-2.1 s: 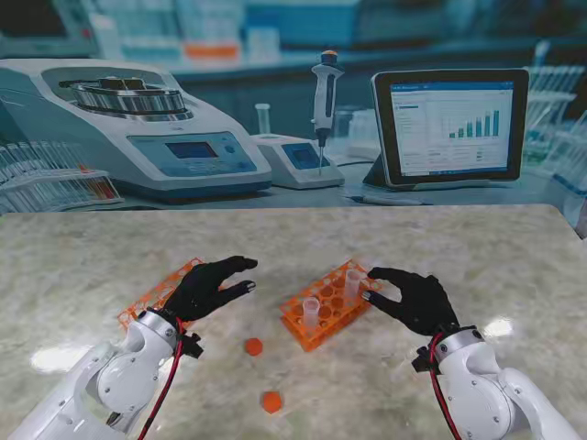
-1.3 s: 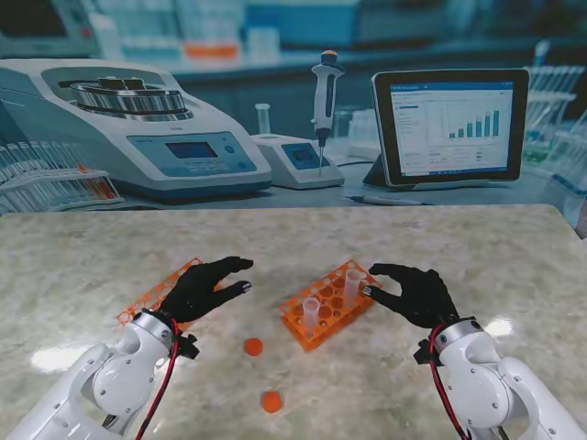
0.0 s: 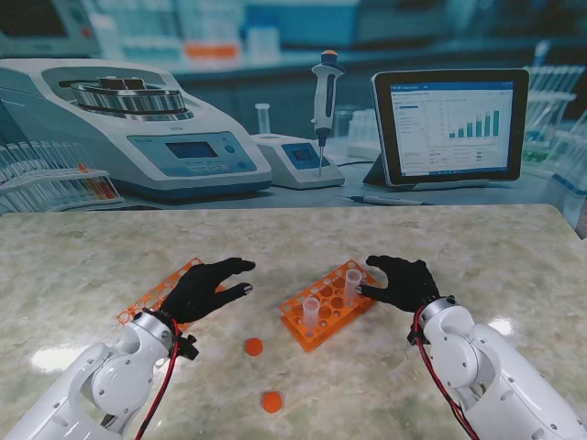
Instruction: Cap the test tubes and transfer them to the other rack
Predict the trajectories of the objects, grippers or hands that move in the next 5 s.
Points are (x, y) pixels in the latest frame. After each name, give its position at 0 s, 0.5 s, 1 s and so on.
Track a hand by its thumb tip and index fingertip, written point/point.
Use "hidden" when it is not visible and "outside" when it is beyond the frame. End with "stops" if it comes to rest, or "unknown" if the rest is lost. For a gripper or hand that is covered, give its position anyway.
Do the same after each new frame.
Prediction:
clear plastic test tube: (351, 287) (351, 287) (351, 287) (351, 286) (351, 284) (351, 280) (357, 271) (358, 264) (353, 265) (349, 266) (346, 268)
left black-gloved robot hand: (251, 288)/(255, 265) (252, 290)/(255, 267) (253, 291)/(256, 268) (254, 291)/(256, 269) (255, 291)/(257, 270) (255, 291)/(258, 270) (254, 292)/(257, 270) (255, 292)/(258, 271) (255, 293)/(259, 272) stops
right black-gloved robot hand: (357, 289)/(367, 261) (353, 294)/(361, 264) (347, 293)/(355, 263) (341, 294)/(347, 266) (338, 293)/(341, 272) (338, 288)/(339, 273) (339, 279)/(339, 265) (338, 274)/(338, 262) (334, 276)/(337, 264) (329, 280)/(335, 265) (325, 283)/(334, 267)

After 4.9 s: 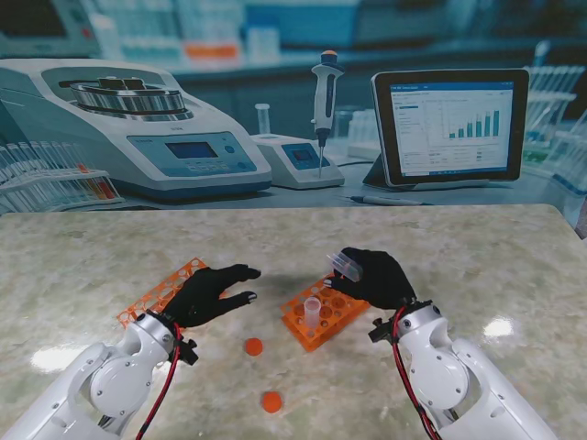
clear plastic test tube: (346, 267) (345, 272) (345, 277) (348, 280) stops
left black-gloved robot hand: (256, 296)/(260, 274) (256, 306)/(260, 287) (255, 320)/(259, 301) (252, 346)/(256, 323) (253, 361)/(260, 340) (252, 375)/(260, 355) (251, 380)/(260, 361) (251, 376)/(261, 358) (252, 375)/(262, 358) (253, 373)/(264, 358) (249, 370)/(261, 356)
right black-gloved robot hand: (325, 282)/(334, 267) (324, 286)/(335, 269) (325, 289)/(337, 270) (329, 291)/(341, 270) (331, 291)/(342, 270) (333, 293)/(343, 271) stops

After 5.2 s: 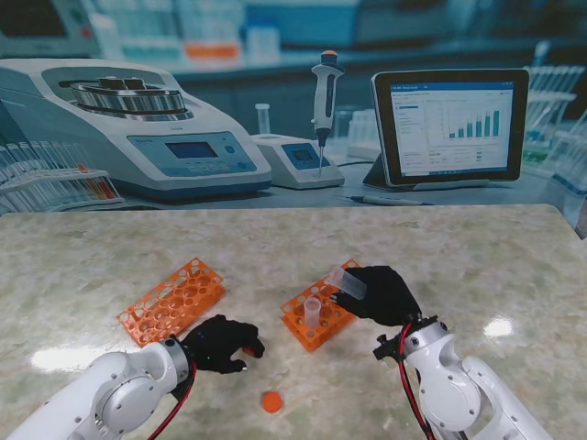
orange screw cap: (251, 346) (252, 346) (251, 350) (251, 349) (251, 348) (250, 347) (250, 346) (250, 343) (251, 336) (253, 326) (257, 312)
left black-gloved robot hand: (246, 368)/(260, 356) (246, 361)/(262, 355) (248, 359)/(258, 358) (250, 358)/(259, 357) (250, 357)/(258, 357) (249, 357)/(258, 357) (249, 355)/(257, 355) (250, 352)/(257, 352) (251, 345)/(258, 345) (253, 335)/(261, 335) (258, 321)/(265, 321)

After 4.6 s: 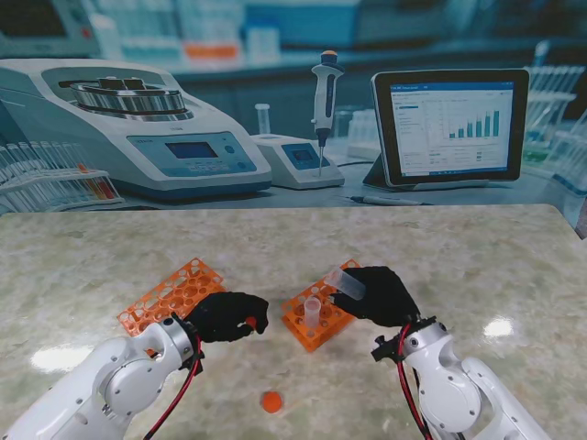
orange screw cap: (253, 323) (258, 308) (263, 295) (268, 287) (275, 278) (282, 274) (290, 276) (298, 285) (304, 295) (309, 302) (312, 306)
left black-gloved robot hand: (254, 332)/(261, 332) (259, 317)/(267, 316) (264, 303)/(272, 302) (269, 297)/(276, 294) (273, 289)/(281, 286) (279, 288)/(286, 282) (289, 291)/(294, 286) (296, 301)/(301, 297) (302, 311)/(306, 307) (305, 318)/(310, 314) (306, 323)/(312, 320)

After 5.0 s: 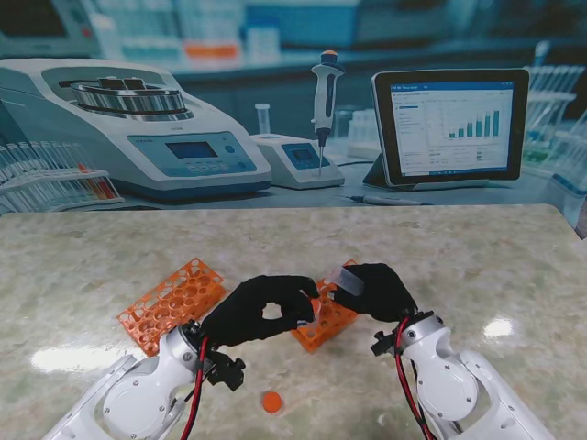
orange screw cap: (312, 306) (315, 304) (319, 303) (321, 300) (322, 295) (321, 290) (323, 286) (326, 283) stops
left black-gloved robot hand: (306, 323)/(312, 320) (311, 320)/(317, 317) (315, 319)/(320, 315) (318, 316)/(323, 311) (319, 310)/(325, 306) (318, 305)/(323, 301) (319, 301)/(325, 296) (323, 298)/(327, 292) (323, 298)/(327, 292) (323, 294)/(327, 289) (324, 294)/(329, 288)

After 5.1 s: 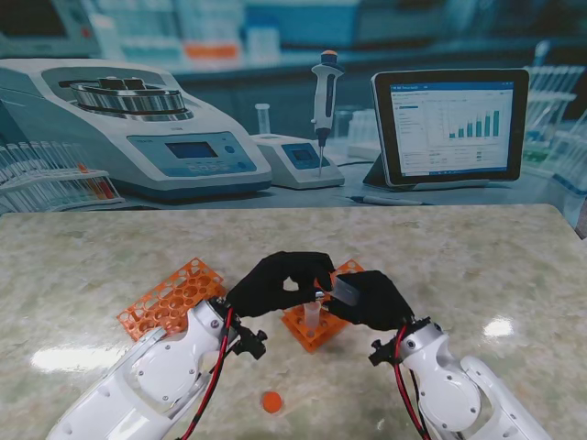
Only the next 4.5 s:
left black-gloved robot hand: (324, 294)/(329, 288) (325, 294)/(335, 283) (327, 293)/(337, 282) (327, 293)/(336, 284) (329, 288)/(338, 284) (328, 283)/(337, 273) (326, 278)/(335, 255) (325, 278)/(330, 240) (323, 294)/(327, 239) (324, 298)/(329, 243)

